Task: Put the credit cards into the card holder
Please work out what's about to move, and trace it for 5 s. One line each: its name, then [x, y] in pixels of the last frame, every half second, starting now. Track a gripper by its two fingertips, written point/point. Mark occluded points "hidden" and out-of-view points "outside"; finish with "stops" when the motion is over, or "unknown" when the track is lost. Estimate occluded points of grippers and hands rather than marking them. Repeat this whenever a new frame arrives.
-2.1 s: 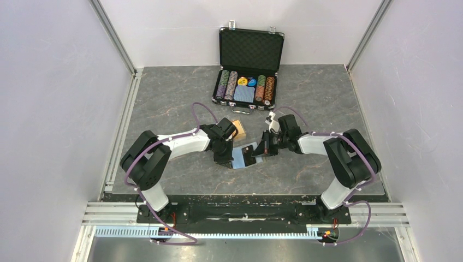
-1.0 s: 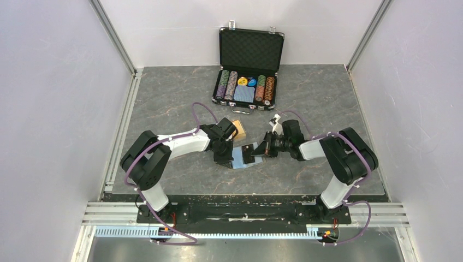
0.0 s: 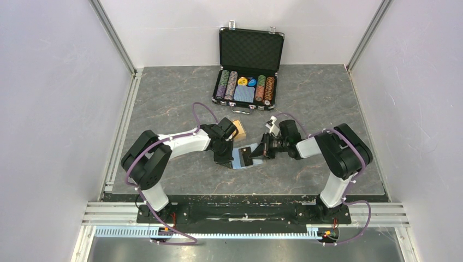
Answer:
robot's left gripper: [231, 167]/[231, 167] [231, 167]/[231, 167] [231, 167]/[231, 167] [230, 164]/[231, 163] [223, 145]/[235, 145] [214, 132]/[223, 127] [194, 135]/[202, 129] [193, 140]/[200, 136] [193, 140]/[200, 137] [193, 142]/[200, 138] [198, 137]/[204, 134]
robot's right gripper: [249, 157]/[249, 157] [242, 158]/[242, 158] [240, 158]/[243, 159] [238, 157]/[244, 158] [240, 154]/[249, 154] [234, 139]/[244, 139] [219, 127]/[228, 127] [213, 140]/[221, 139] [213, 139]/[213, 139] [213, 138]/[213, 138] [216, 132]/[216, 132]

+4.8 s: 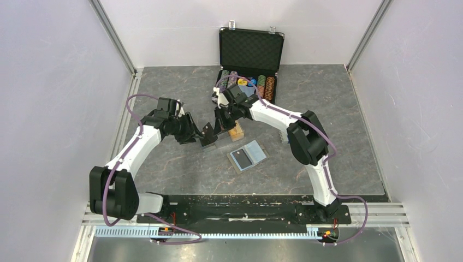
black credit card: [208, 134] [221, 124] [224, 118] [224, 120] [224, 124] [230, 138] [234, 148] [228, 147] [225, 147] [229, 146] [234, 151]
robot's left gripper: [196, 140]/[202, 136] [207, 129]/[212, 125] [220, 123]/[223, 120] [225, 123]/[225, 123] [223, 126]/[223, 126] [236, 148]/[236, 148] [235, 150]/[235, 150] [231, 149]/[231, 149] [224, 147]/[224, 147] [228, 143]/[228, 143] [234, 153]/[234, 153]
robot's right gripper: [215, 134]/[215, 134] [226, 127]/[226, 127] [228, 121]/[228, 121] [230, 126]/[231, 126] [245, 134]/[251, 135] [263, 158]/[268, 158] [262, 163]/[267, 162] [261, 149]/[267, 148] [258, 159]/[259, 159] [256, 160]/[259, 159] [258, 153]/[263, 153]

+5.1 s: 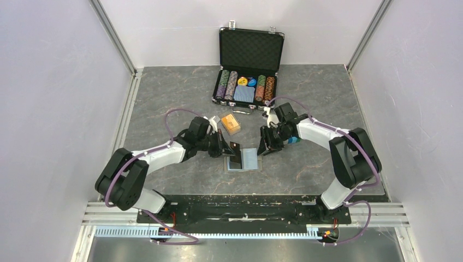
black credit card: [235, 153] [237, 155] [240, 156] [241, 158] [242, 158] [242, 159] [244, 159] [244, 161] [239, 160] stops
robot's left gripper: [235, 154]/[235, 154] [239, 156]/[239, 156] [239, 157]/[239, 157] [242, 159]/[242, 159] [243, 160]/[243, 160] [244, 160]/[244, 160] [244, 161]/[244, 161] [242, 164]/[247, 162] [237, 161]/[247, 160] [231, 160]/[243, 160] [230, 160]/[242, 161]
robot's right gripper: [258, 154]/[263, 154] [259, 157]/[263, 157] [259, 158]/[262, 158] [261, 160]/[262, 160] stops

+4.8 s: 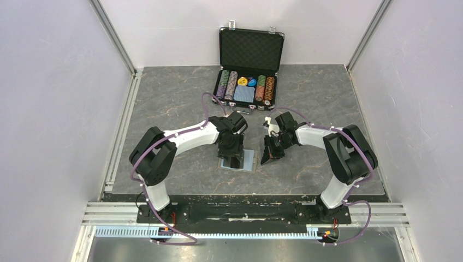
black credit card: [229, 159] [230, 159] [233, 157] [233, 157] [233, 157] [234, 156] [237, 155] [241, 153] [242, 152] stops
black credit card: [236, 159] [241, 160] [247, 161] stops
robot's left gripper: [229, 160]/[241, 160] [236, 158]/[247, 158] [247, 159]/[254, 159] [247, 156]/[252, 156] [246, 159]/[247, 159] stops
robot's right gripper: [261, 163]/[261, 163] [261, 163]/[261, 163] [261, 164]/[261, 164] [262, 161]/[263, 161] [256, 157]/[260, 156] [255, 160]/[258, 161] [254, 166]/[256, 166] [252, 175]/[253, 175] [251, 176]/[254, 176] [250, 171]/[254, 172] [248, 162]/[250, 162]

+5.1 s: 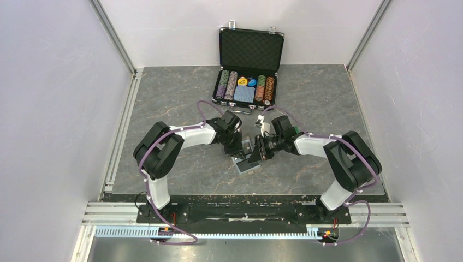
black credit card: [241, 149] [241, 150] [240, 150] [238, 151] [235, 151] [235, 153] [234, 155] stops
robot's left gripper: [245, 158]/[245, 158] [246, 158]/[246, 158] [241, 145]/[248, 143] [231, 145]/[242, 145] [228, 147]/[238, 147] [229, 150]/[232, 150] [229, 154]/[229, 154] stops
robot's right gripper: [248, 162]/[250, 161] [251, 163]/[252, 163] [255, 165]/[256, 165] [259, 172]/[259, 172] [258, 167]/[258, 167] [258, 166]/[259, 166] [256, 165]/[260, 164] [257, 159]/[263, 158] [253, 160]/[257, 159] [252, 168]/[254, 168] [253, 173]/[254, 173]

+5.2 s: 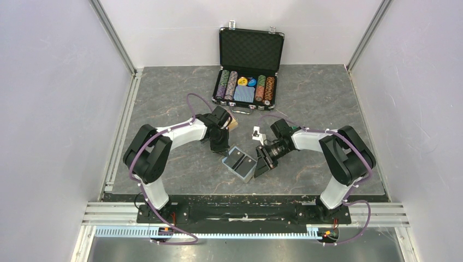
robot's left gripper: [228, 155]/[228, 155] [223, 151]/[234, 150] [221, 153]/[233, 152] [227, 154]/[235, 152] [235, 150]/[241, 149] [239, 154]/[239, 154] [225, 154]/[225, 154] [227, 158]/[227, 158] [235, 161]/[242, 161] [242, 169]/[249, 169] [244, 172]/[250, 172]
robot's right gripper: [254, 176]/[256, 176] [255, 177]/[257, 177] [252, 163]/[253, 163] [255, 168]/[255, 168] [255, 168]/[255, 168] [254, 168]/[254, 168] [249, 171]/[249, 171] [249, 172]/[249, 172] [249, 173]/[249, 173] [253, 157]/[253, 157] [247, 163]/[247, 163]

